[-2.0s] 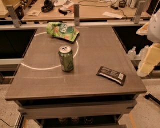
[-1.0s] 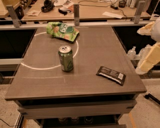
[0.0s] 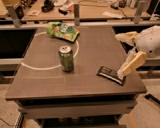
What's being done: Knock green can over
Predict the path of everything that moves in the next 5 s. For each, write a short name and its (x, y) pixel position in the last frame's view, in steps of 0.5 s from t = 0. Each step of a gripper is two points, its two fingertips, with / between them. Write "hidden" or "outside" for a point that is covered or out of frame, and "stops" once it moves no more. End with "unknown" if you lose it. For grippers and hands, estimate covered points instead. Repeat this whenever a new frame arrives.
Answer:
green soda can: (66, 59) (66, 59) (66, 59) (66, 59) (66, 59) (66, 59) (66, 59) (66, 59) (66, 59) (66, 58) (67, 55)
robot gripper: (116, 37)/(118, 75) (105, 39)/(108, 76) (104, 41)/(105, 78) (99, 44)/(100, 78) (93, 44)/(94, 77) (84, 44)/(86, 75) (76, 44)/(78, 72) (71, 45)/(72, 71) (67, 47)/(66, 70) (63, 48)/(61, 66) (63, 46)/(62, 60)

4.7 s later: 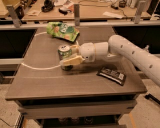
green soda can: (66, 57) (67, 53) (68, 46) (68, 39) (69, 41) (69, 46) (70, 54) (72, 59) (73, 62) (74, 63) (74, 64)
robot gripper: (62, 49)/(60, 63) (64, 45)/(62, 59) (64, 37)/(64, 54) (64, 33)/(67, 50) (62, 35)/(70, 51) (61, 41)/(73, 55) (62, 51)/(76, 62) (63, 56)/(78, 66) (65, 59)/(79, 67) (66, 60)/(81, 69) (66, 60)/(81, 69)

